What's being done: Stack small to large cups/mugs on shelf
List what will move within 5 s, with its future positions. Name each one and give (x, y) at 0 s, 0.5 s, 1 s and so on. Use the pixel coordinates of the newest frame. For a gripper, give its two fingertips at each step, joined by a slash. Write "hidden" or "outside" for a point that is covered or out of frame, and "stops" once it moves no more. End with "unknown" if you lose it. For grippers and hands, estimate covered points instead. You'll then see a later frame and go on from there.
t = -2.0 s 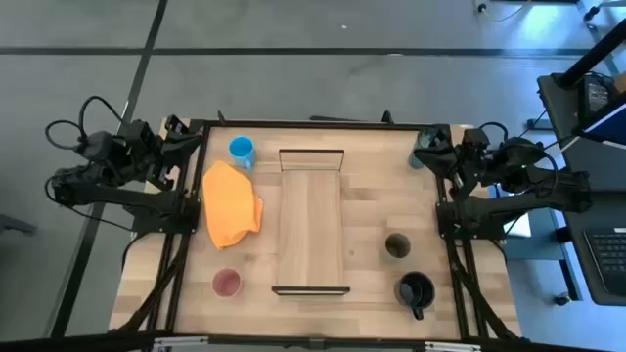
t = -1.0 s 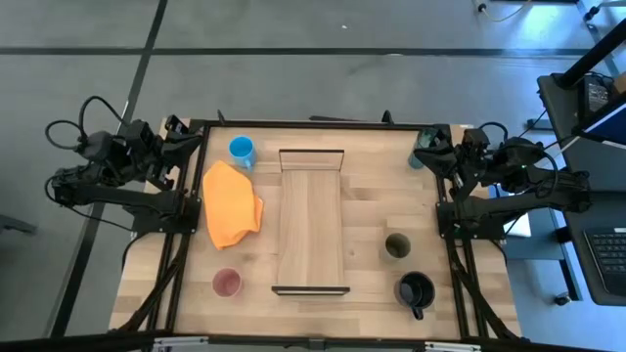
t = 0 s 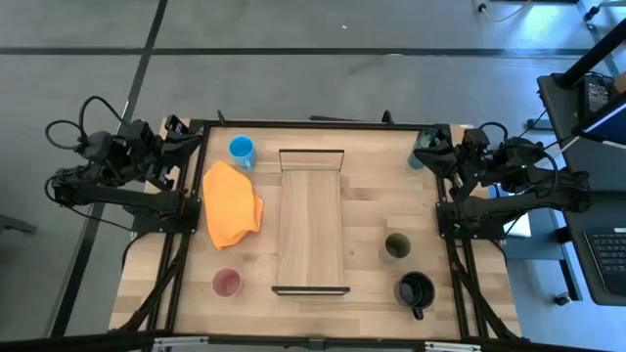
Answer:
robot's right gripper: (415, 154)/(413, 151) (415, 154)/(413, 151) (421, 148)/(419, 145) (434, 135)/(433, 133) (405, 141)/(404, 140) (412, 115)/(415, 113) (434, 118)/(440, 117) (430, 118)/(435, 116) (427, 128)/(432, 126) (425, 134)/(430, 133) (416, 148)/(420, 147)

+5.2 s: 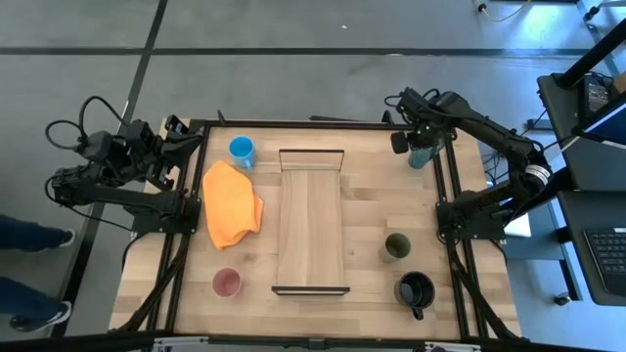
teal translucent glass: (425, 148) (425, 148) (426, 148) (427, 149) (430, 148) (426, 146) hidden hidden (357, 171) (335, 172) (329, 170)
robot's right gripper: (415, 148)/(419, 146) (417, 143)/(422, 142) (417, 147)/(422, 146) (417, 148)/(421, 147) (418, 146)/(420, 146) (416, 148)/(417, 147) (400, 144)/(401, 143) (379, 160)/(379, 160) (360, 180)/(360, 179) (338, 179)/(338, 178) (320, 180)/(320, 179)

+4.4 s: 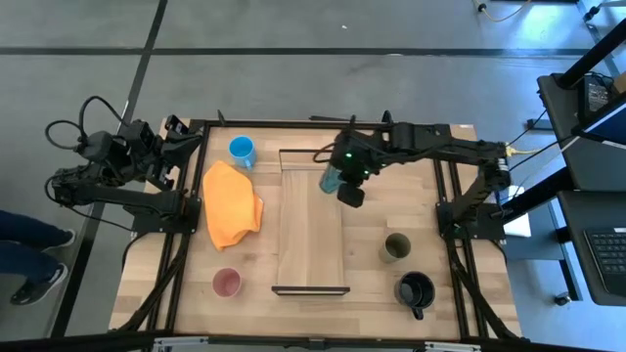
teal translucent glass: (335, 172) (330, 170) (324, 169) (318, 167) (317, 168) (315, 171) stops
robot's right gripper: (339, 179)/(340, 178) (321, 180)/(322, 180) (318, 177)/(319, 176) (319, 175)/(319, 174) (319, 175)/(319, 174) (315, 182)/(316, 181) (317, 186)/(317, 185) (311, 184)/(311, 184) (312, 180)/(312, 177) (313, 181)/(314, 176) (315, 185)/(316, 179)

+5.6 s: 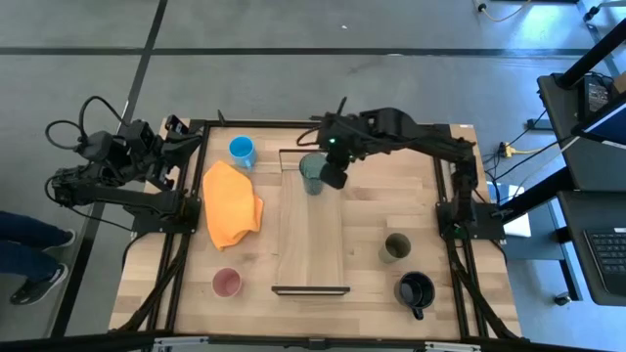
robot's right gripper: (328, 159)/(331, 153) (323, 172)/(325, 167) (313, 195)/(314, 190) (285, 183)/(284, 178) (280, 157)/(281, 153) (332, 119)/(334, 116) (370, 151)/(374, 148) (392, 164)/(397, 161) (375, 180)/(380, 178) (334, 191)/(338, 190) (313, 194)/(317, 193)

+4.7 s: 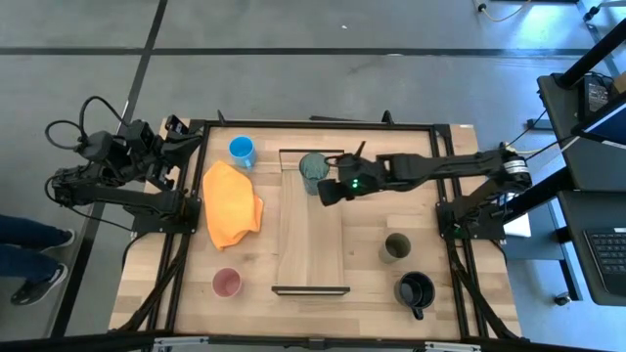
robot's right gripper: (321, 193)/(326, 192) (313, 188)/(317, 187) (315, 186)/(315, 186) (316, 182)/(316, 182) (315, 182)/(315, 182) (315, 181)/(315, 181) (319, 193)/(321, 192) (370, 196)/(374, 195) (389, 216)/(397, 214) (401, 235)/(414, 232) (408, 241)/(421, 239)

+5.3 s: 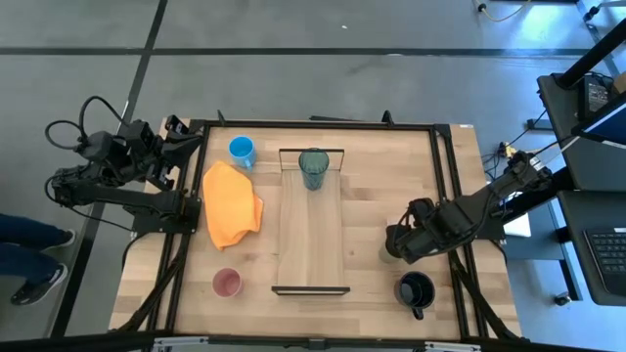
grey-green cup: (395, 247) (395, 247) (395, 247) (395, 247) (392, 247) (384, 243) (372, 227) (354, 216) (335, 208) (315, 200) (314, 198)
robot's right gripper: (408, 240)/(421, 239) (403, 244)/(416, 243) (402, 245)/(413, 244) (403, 245)/(409, 244) (403, 245)/(405, 245) (399, 241)/(400, 241) (391, 222)/(391, 222) (373, 198)/(373, 198) (344, 187)/(345, 187) (327, 189)/(328, 189) (326, 186)/(326, 186)

